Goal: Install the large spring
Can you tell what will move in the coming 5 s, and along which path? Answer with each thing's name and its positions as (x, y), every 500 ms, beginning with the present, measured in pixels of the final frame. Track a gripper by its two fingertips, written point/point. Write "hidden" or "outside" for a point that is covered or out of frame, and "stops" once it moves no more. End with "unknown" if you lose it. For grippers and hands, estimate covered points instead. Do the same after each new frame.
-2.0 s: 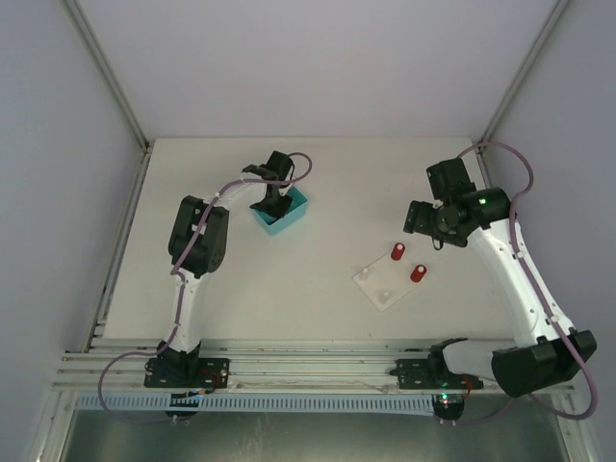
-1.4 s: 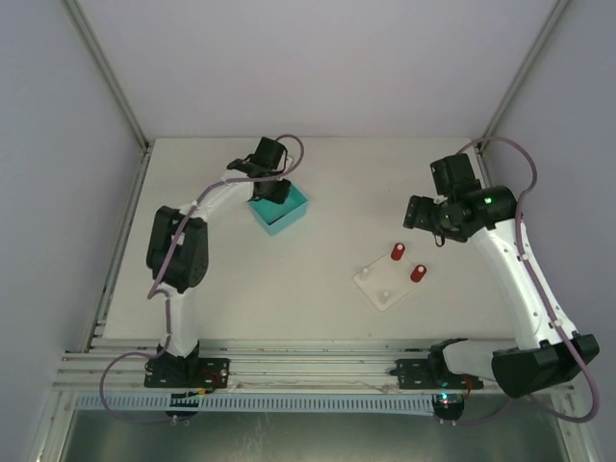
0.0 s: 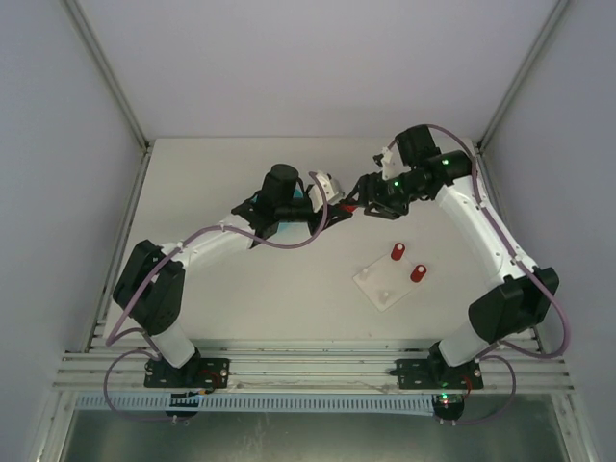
large red spring: (347, 207) (349, 207) (349, 207) (384, 242) (389, 279) (388, 292) (384, 292) stops
robot's left gripper: (348, 205)/(351, 215) (349, 205)/(352, 216) (347, 204)/(351, 217) (324, 180)/(344, 210) (290, 167)/(321, 182) (263, 169)/(294, 172) (259, 171)/(291, 173) (257, 175)/(287, 177) (266, 179)/(285, 184) (273, 197)/(286, 202) (260, 182)/(275, 187)
robot's right gripper: (345, 203)/(364, 211) (341, 204)/(355, 210) (343, 207)/(352, 211) (379, 237)/(391, 238) (390, 281)/(402, 280) (384, 289)/(396, 288) (379, 290)/(391, 288) (376, 292)/(390, 290) (374, 272)/(406, 269) (373, 258)/(414, 258) (363, 244)/(403, 244)

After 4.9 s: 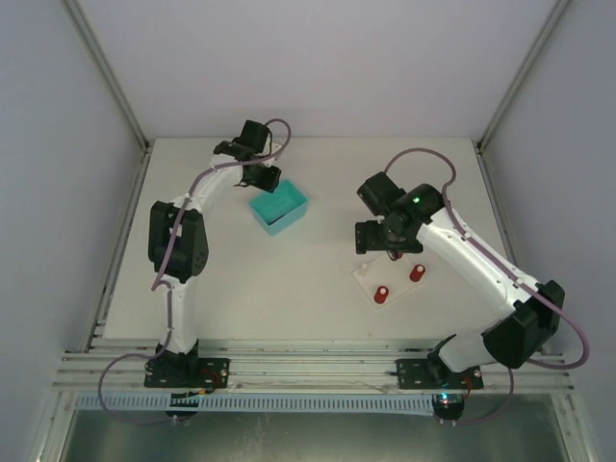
large red spring: hidden hidden (290, 220) (289, 220) (289, 220) (288, 220) (285, 220) (281, 219) (280, 213) (286, 181) (323, 200)
robot's left gripper: (262, 179)/(277, 185) (263, 191)/(273, 194) (267, 203)/(269, 203) (259, 198)/(268, 200) (276, 196)/(283, 197) (285, 214)/(293, 215) (282, 225)/(293, 226) (282, 222)/(290, 224) (280, 212)/(288, 213) (283, 179)/(291, 181) (321, 197)/(327, 205)
robot's right gripper: (363, 245)/(403, 246) (364, 243)/(405, 244) (366, 242)/(406, 243) (367, 242)/(407, 242) (371, 244)/(412, 246) (376, 245)/(416, 248) (377, 245)/(418, 248) (378, 245)/(419, 248) (380, 245)/(421, 248) (377, 220)/(417, 228) (356, 192)/(380, 201)

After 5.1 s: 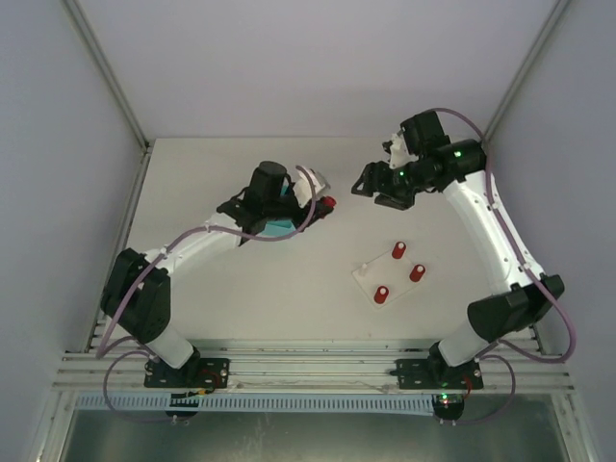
large red spring: (327, 203) (340, 208) (343, 208) (345, 209) (365, 231) (373, 256) (366, 258) (365, 261) (364, 267) stops
robot's left gripper: (326, 200)/(331, 209) (340, 206)/(344, 216) (342, 207)/(345, 217) (342, 205)/(345, 216) (309, 185)/(330, 212) (258, 173)/(290, 184) (251, 172)/(284, 181) (249, 172)/(282, 181) (248, 172)/(282, 181) (245, 174)/(279, 182) (220, 180)/(256, 185)
robot's right gripper: (353, 191)/(375, 200) (339, 197)/(359, 205) (332, 209)/(348, 214) (334, 211)/(344, 214) (363, 232)/(374, 233) (369, 257)/(380, 256) (359, 259)/(370, 257) (361, 263)/(372, 261) (359, 268)/(370, 266) (361, 257)/(383, 253) (399, 204)/(438, 203)

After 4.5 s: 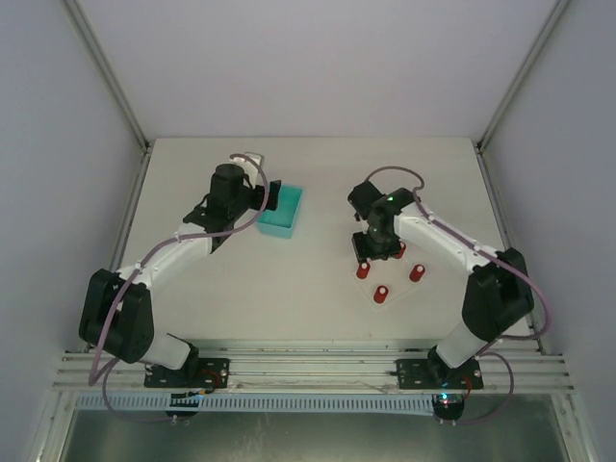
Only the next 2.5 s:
robot's left gripper: (245, 175)/(279, 183) (222, 179)/(258, 184) (197, 205)/(231, 207) (189, 219)/(222, 220) (184, 216)/(217, 216) (184, 216)/(217, 215)
robot's right gripper: (361, 259)/(381, 255) (397, 205)/(437, 204) (409, 217)/(444, 215) (409, 223)/(443, 225) (408, 218)/(442, 220) (408, 217)/(442, 219)

